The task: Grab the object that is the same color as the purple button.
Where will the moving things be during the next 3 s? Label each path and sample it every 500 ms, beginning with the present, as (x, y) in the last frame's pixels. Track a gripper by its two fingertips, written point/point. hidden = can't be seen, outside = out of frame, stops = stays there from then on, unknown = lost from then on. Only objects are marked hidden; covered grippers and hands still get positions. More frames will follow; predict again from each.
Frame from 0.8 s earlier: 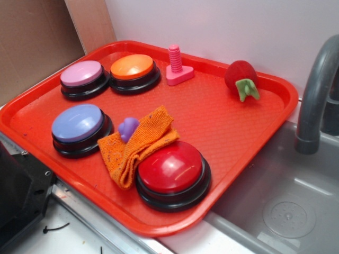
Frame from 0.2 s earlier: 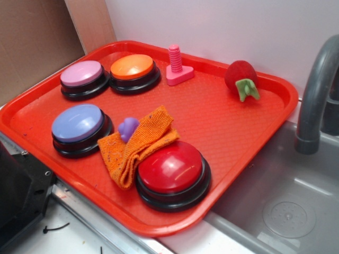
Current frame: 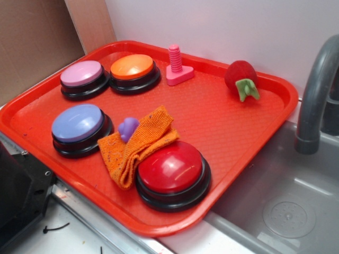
purple rubber duck: (130, 130) (130, 130) (130, 130) (130, 131) (133, 130) (129, 119) (121, 52)
robot's right gripper: outside (51, 39)/(101, 19) (98, 98)/(144, 80) (111, 132)/(155, 117) (124, 147)/(159, 135) (122, 143)/(150, 133) (114, 72)/(143, 63)

